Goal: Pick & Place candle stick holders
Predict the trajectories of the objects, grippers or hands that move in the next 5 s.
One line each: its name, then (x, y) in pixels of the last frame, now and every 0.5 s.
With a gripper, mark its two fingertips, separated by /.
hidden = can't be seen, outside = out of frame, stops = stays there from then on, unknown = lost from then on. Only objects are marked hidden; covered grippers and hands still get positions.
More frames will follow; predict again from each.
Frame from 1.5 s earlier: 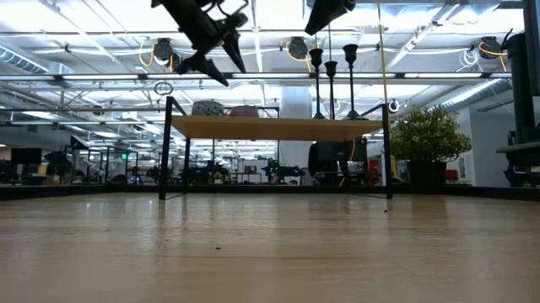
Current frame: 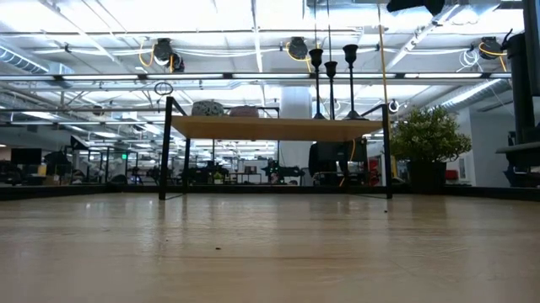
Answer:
robot's left gripper: outside outside (166, 6)/(165, 3) (140, 28)/(140, 27) outside outside (97, 14)/(93, 10) (97, 21)/(93, 17) (97, 27)/(93, 23) (101, 47)/(97, 44) (103, 63)/(99, 60)
robot's right gripper: (387, 10)/(387, 10) (403, 19)/(403, 19) (410, 25)/(410, 25) (410, 32)/(410, 32) (412, 17)/(412, 17) (411, 3)/(411, 3) (418, 31)/(418, 31) (420, 53)/(420, 53) (417, 81)/(417, 81) stops

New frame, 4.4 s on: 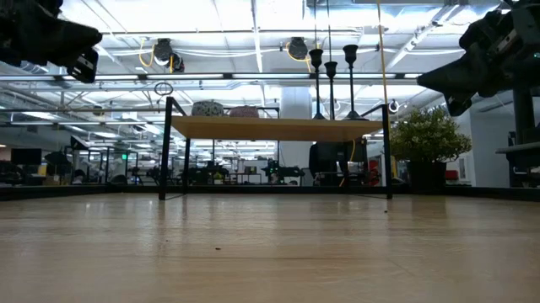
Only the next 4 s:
robot's left gripper: (100, 36)/(96, 33) (105, 61)/(101, 58) (110, 66)/(107, 64) stops

